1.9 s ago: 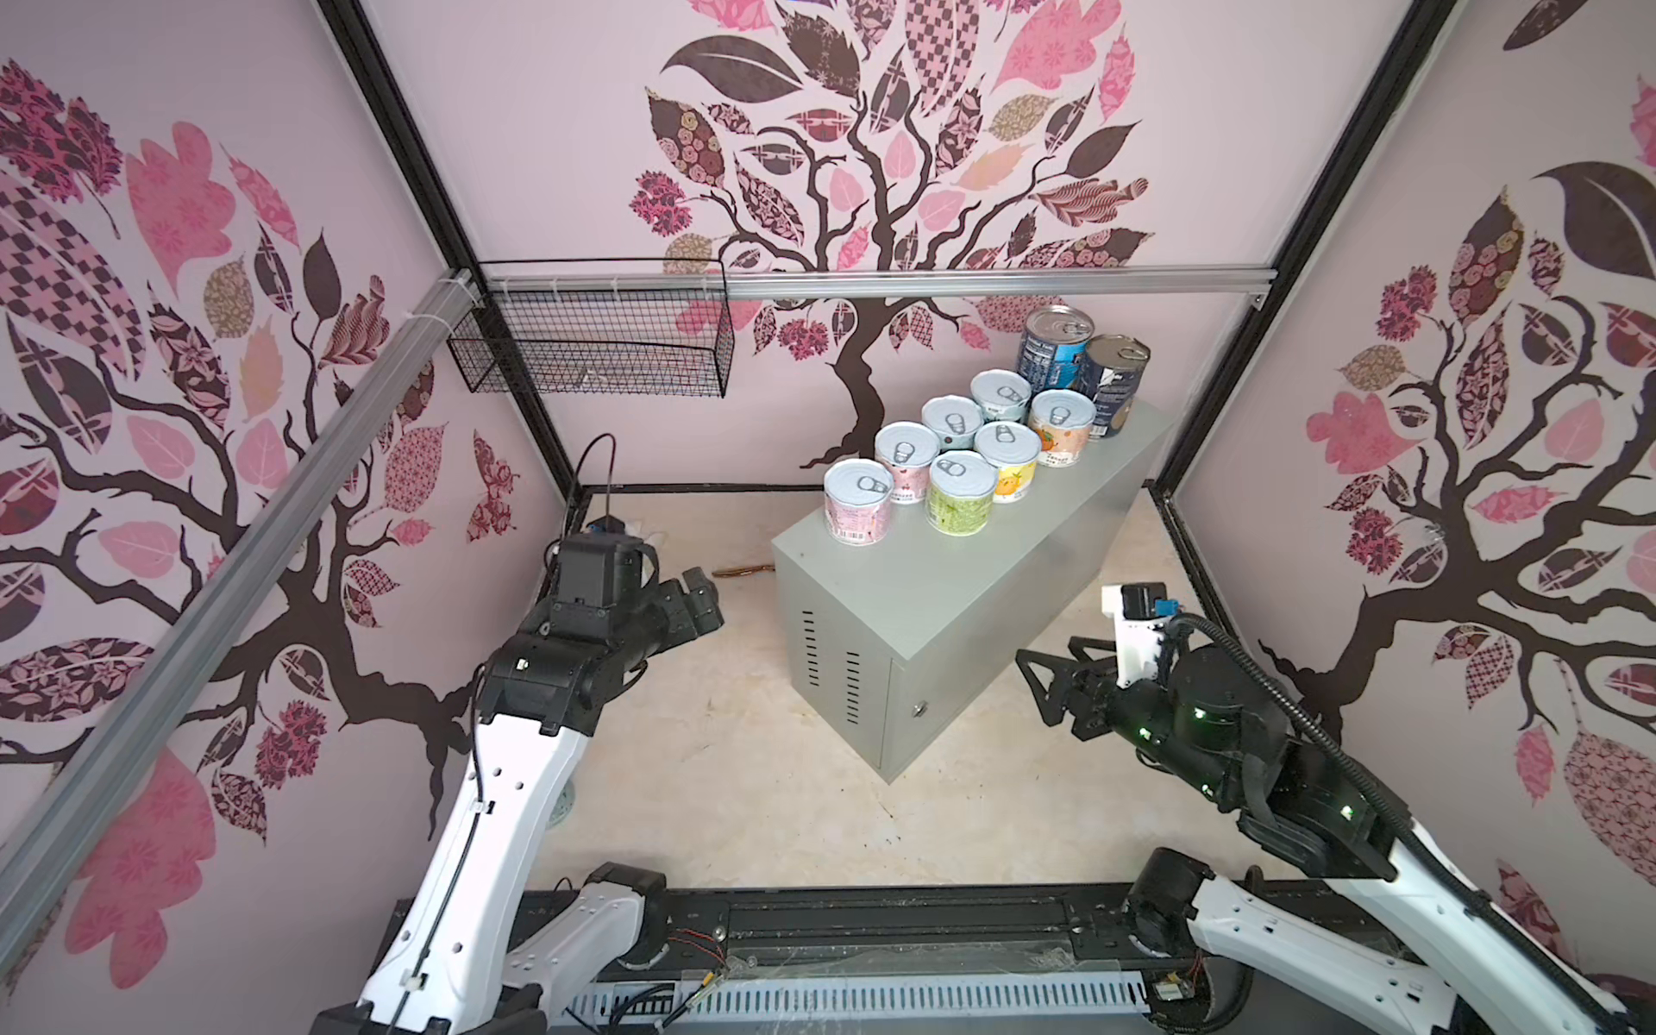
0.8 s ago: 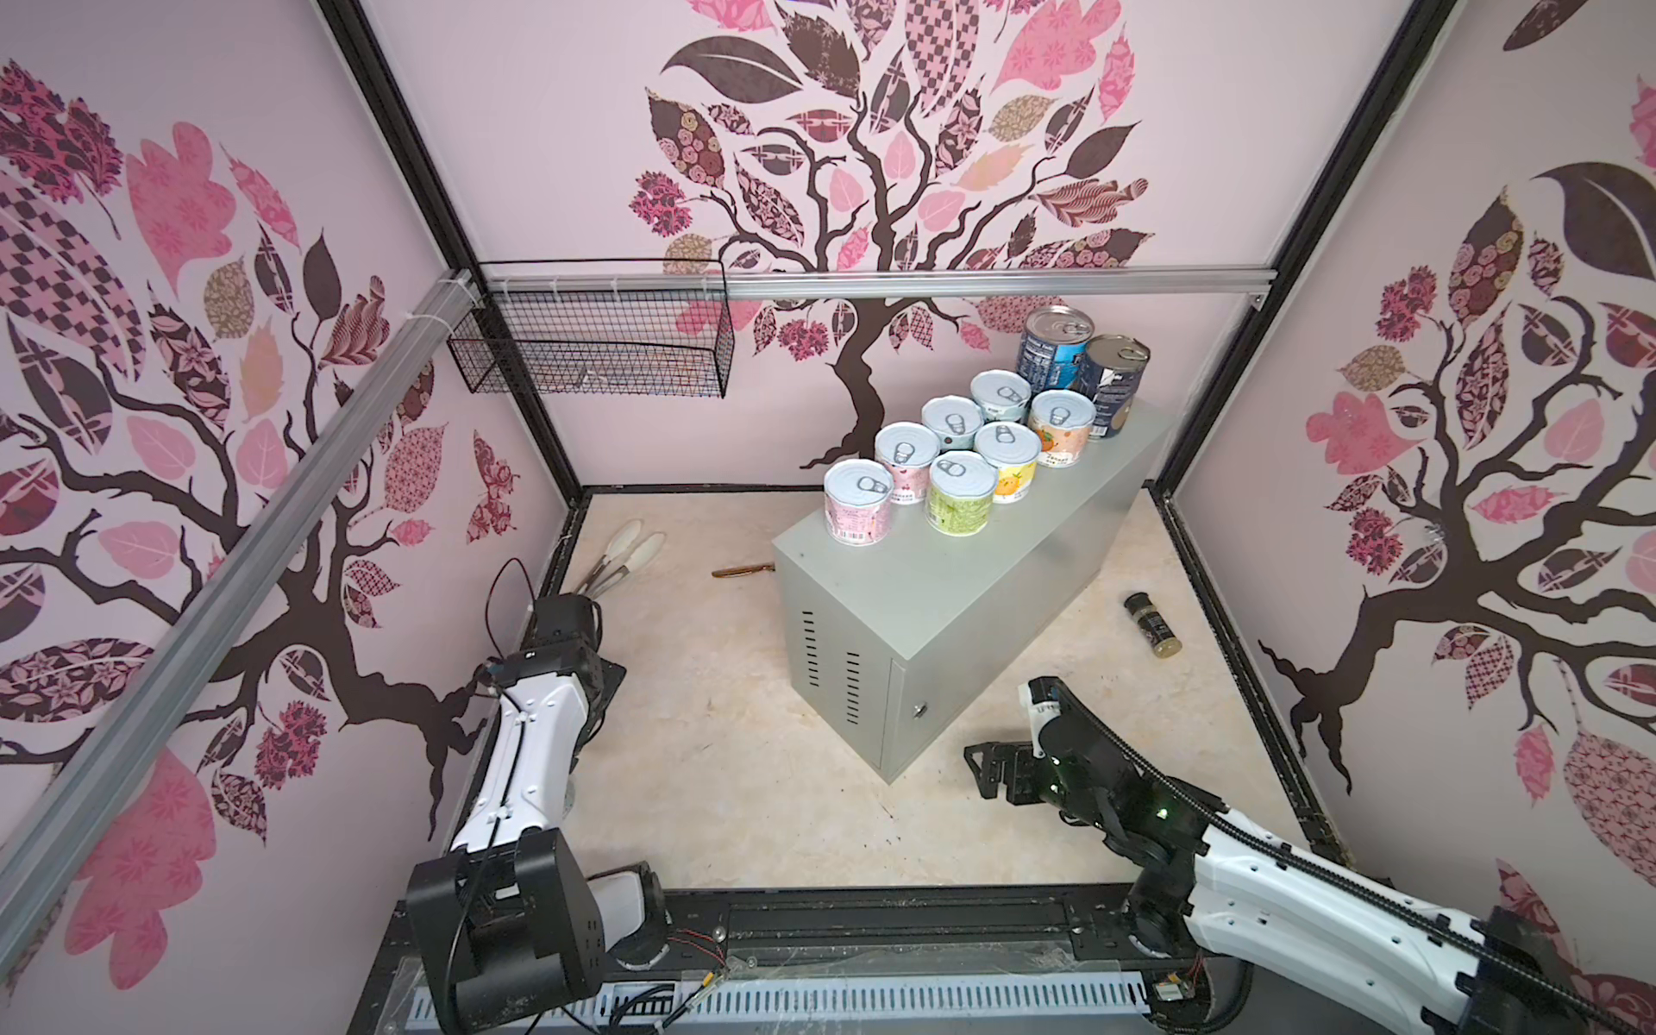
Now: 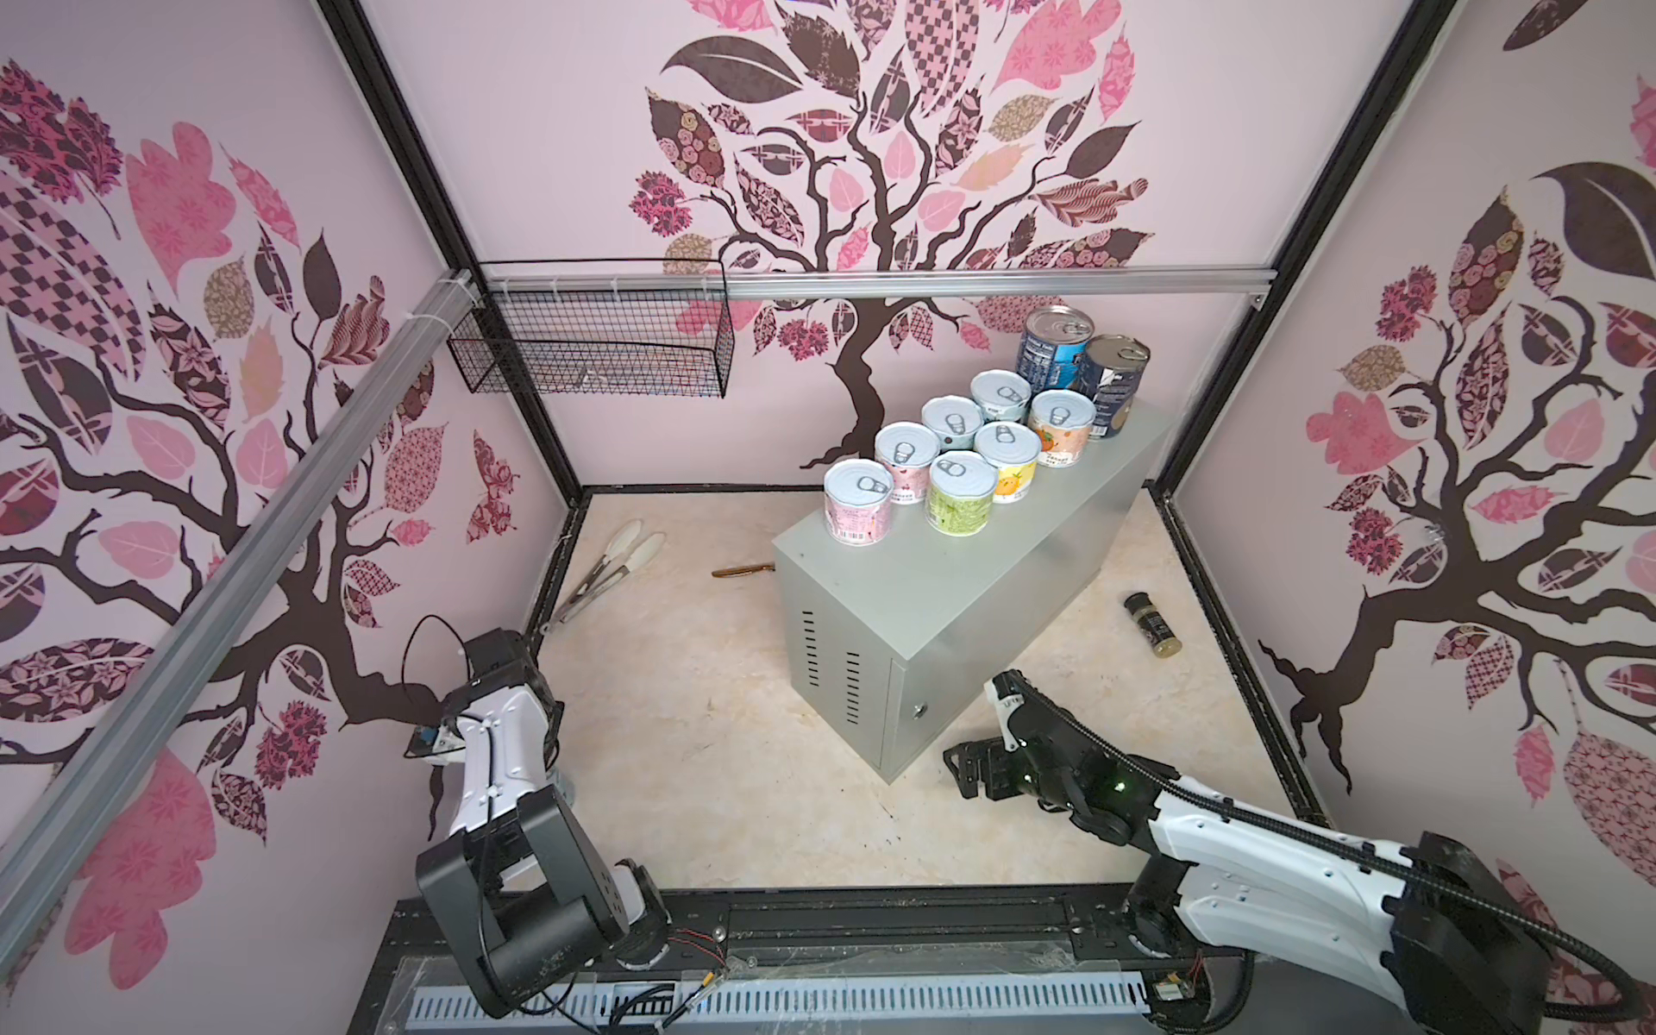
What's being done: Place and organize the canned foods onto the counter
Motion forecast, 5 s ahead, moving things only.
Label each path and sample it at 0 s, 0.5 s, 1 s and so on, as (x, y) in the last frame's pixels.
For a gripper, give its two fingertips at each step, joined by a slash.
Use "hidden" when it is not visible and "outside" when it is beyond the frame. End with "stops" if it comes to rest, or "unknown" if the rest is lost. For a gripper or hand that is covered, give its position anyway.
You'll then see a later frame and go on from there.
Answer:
light blue pull-tab can: (551, 797) hidden hidden (554, 786) (559, 768) hidden hidden hidden (724, 598) (833, 587) (866, 588)
robot's left gripper: (511, 807)/(532, 737) (527, 818)/(547, 751) (543, 817)/(560, 754) (545, 805)/(559, 756) (557, 763)/(580, 715) (563, 695)/(599, 654) (602, 620)/(652, 594) (626, 610)/(682, 594) (703, 599)/(761, 605) (803, 566)/(863, 596) (861, 572)/(916, 608)
robot's right gripper: (945, 756)/(1001, 744) (942, 759)/(997, 747) (942, 759)/(997, 747) (942, 759)/(997, 746) (942, 756)/(997, 744) (945, 748)/(999, 739) (960, 710)/(1015, 706) (997, 671)/(1060, 671) (1004, 640)/(1073, 640) stops

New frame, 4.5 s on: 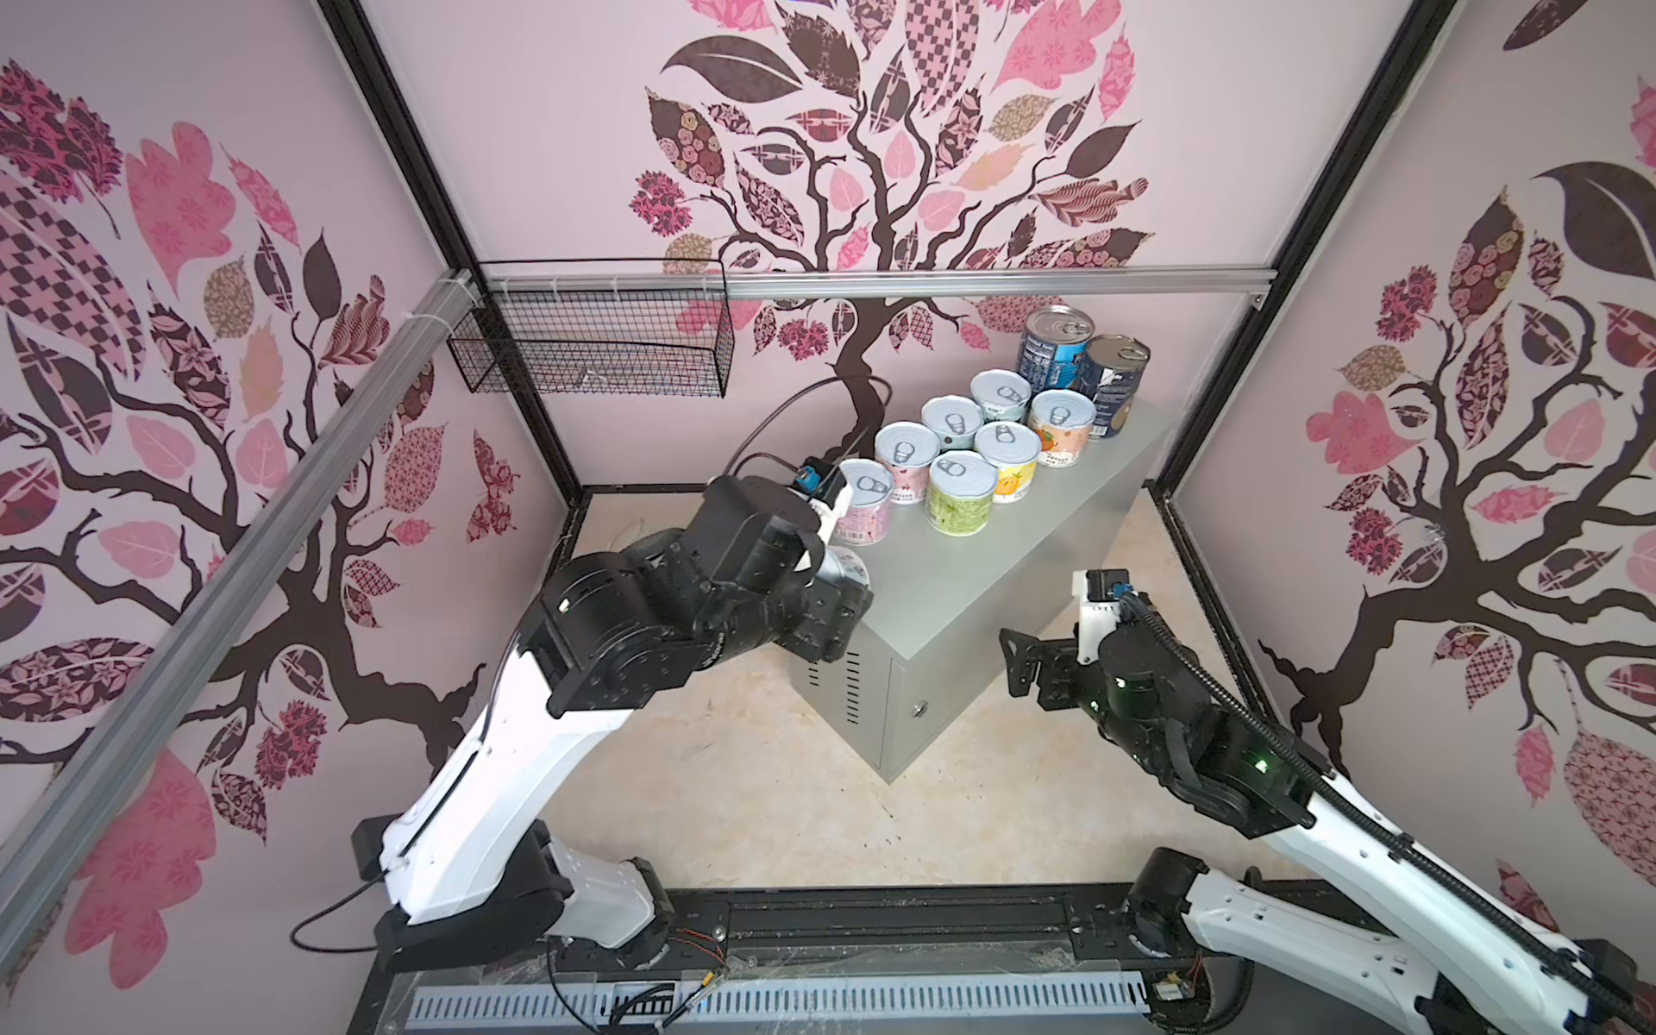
light blue pull-tab can: (833, 587) (866, 588) (899, 589) (922, 587) (926, 580) (926, 577) (926, 577) (926, 577) (926, 574) (926, 558) (922, 541)
robot's left gripper: (803, 566)/(863, 596) (861, 572)/(916, 608) (882, 567)/(935, 604) (897, 559)/(956, 602) (896, 527)/(967, 577) (865, 488)/(946, 540) (763, 544)/(842, 585) (717, 603)/(794, 634) (733, 635)/(805, 659) stops
robot's right gripper: (1002, 633)/(1074, 627) (1005, 638)/(1077, 631) (1004, 647)/(1074, 638) (1011, 648)/(1080, 639) (1012, 653)/(1080, 639) (997, 655)/(1058, 628) (957, 656)/(1009, 618) (927, 637)/(987, 601) (911, 597)/(969, 572) (906, 581)/(960, 563) (908, 566)/(959, 551)

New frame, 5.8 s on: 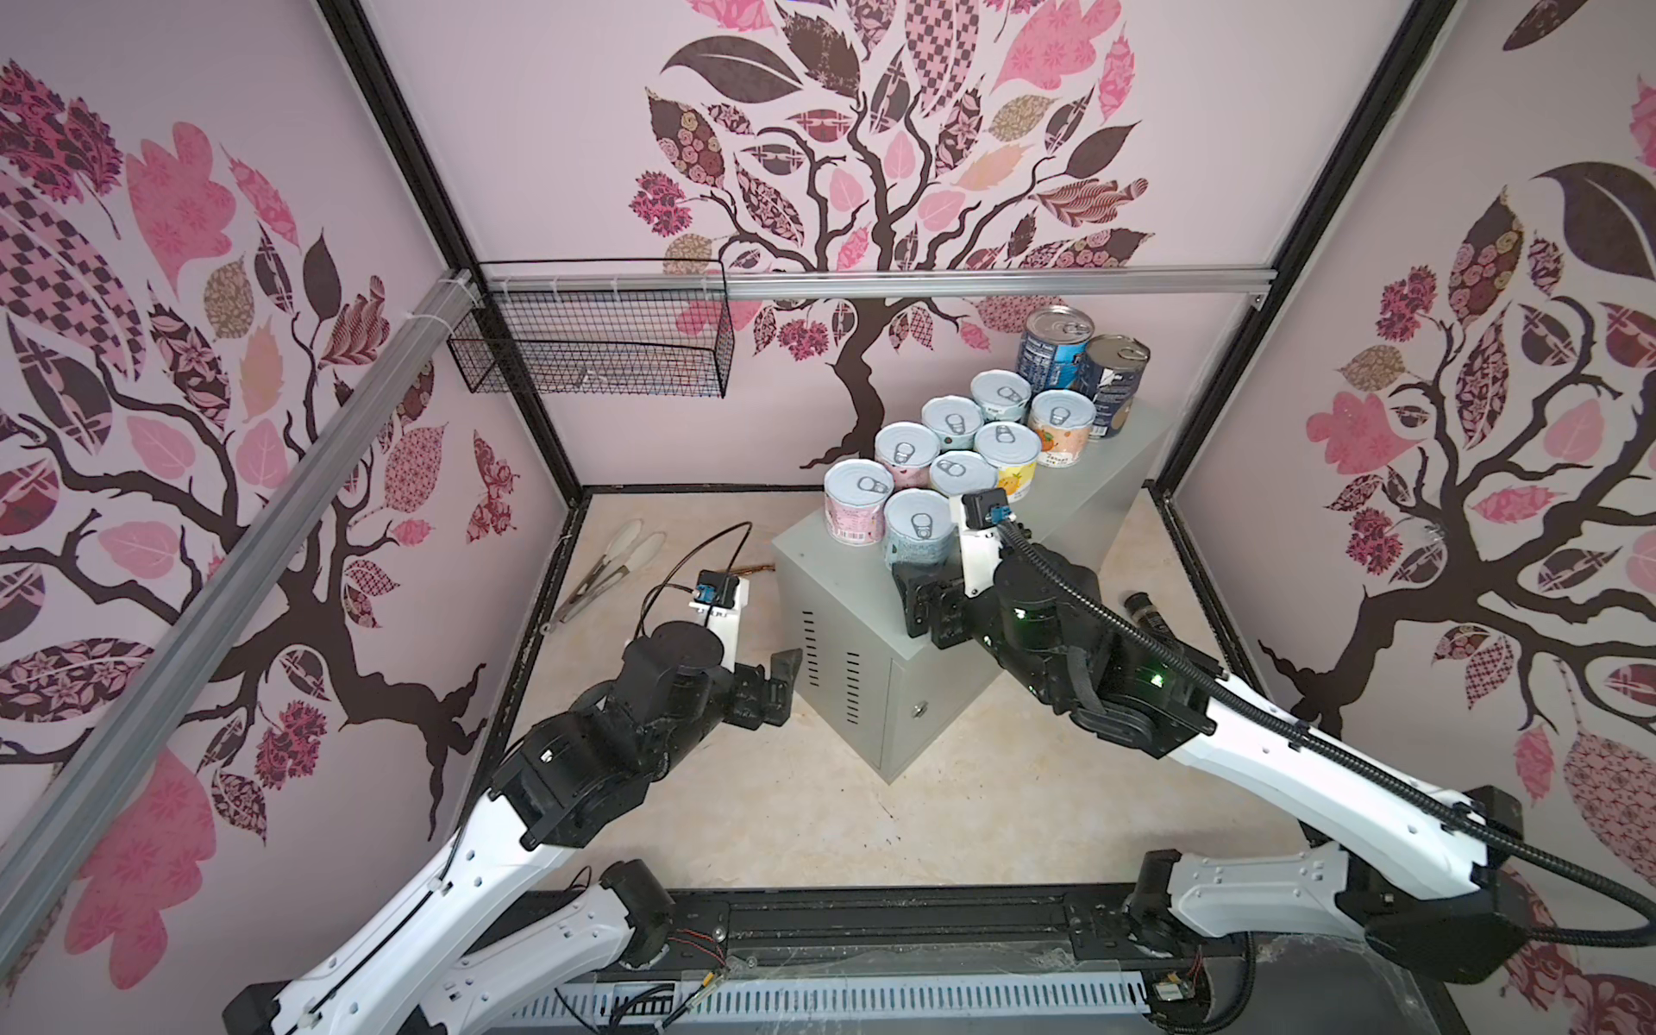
robot's left gripper: (729, 638)/(801, 656) (675, 604)/(759, 614) (637, 629)/(709, 613) (629, 628)/(695, 608) (589, 633)/(648, 608) (599, 624)/(656, 607) (623, 618)/(681, 607) (617, 620)/(677, 607) (615, 618)/(676, 603) (619, 625)/(681, 609) (629, 615)/(691, 604)
robot's right gripper: (893, 568)/(960, 547) (1025, 575)/(1102, 558) (1027, 630)/(1105, 624) (1061, 634)/(1124, 659) (1097, 627)/(1157, 664) (1131, 624)/(1188, 664) (1128, 609)/(1186, 646) (1105, 616)/(1168, 646) (1100, 635)/(1167, 660) (1063, 646)/(1131, 652) (1047, 646)/(1114, 644)

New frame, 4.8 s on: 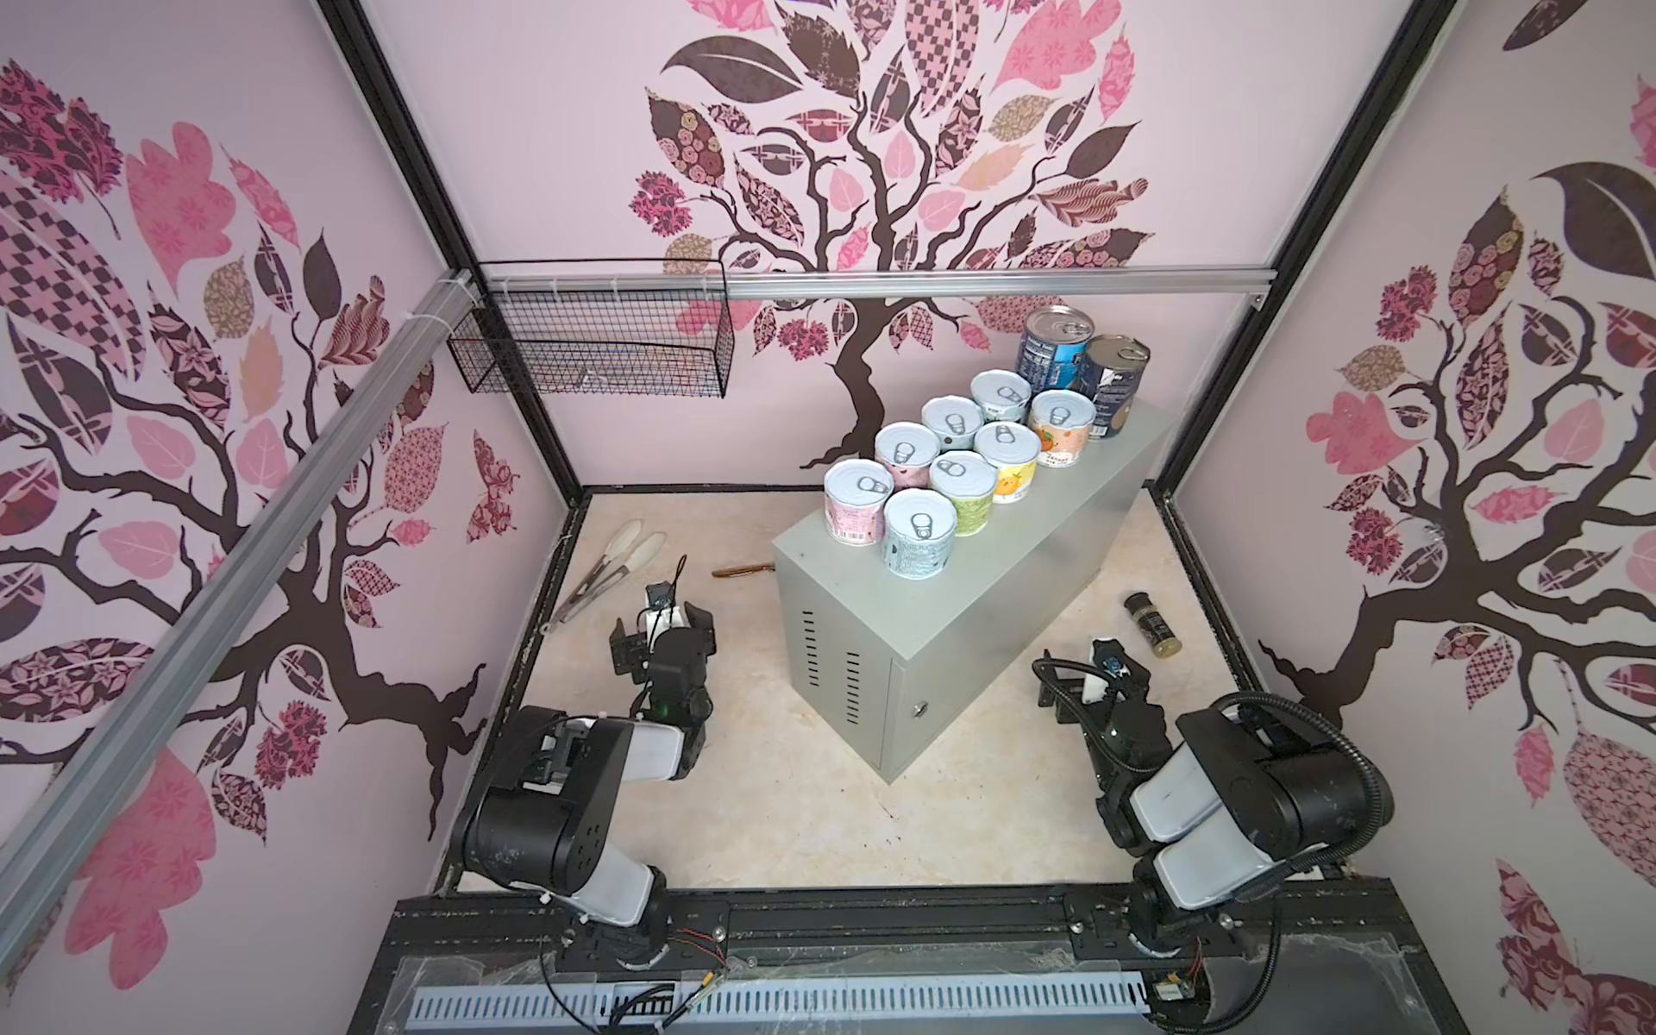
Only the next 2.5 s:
robot's right gripper: (1047, 652)/(1114, 649) (1052, 627)/(1119, 628) (1059, 613)/(1121, 619) stops

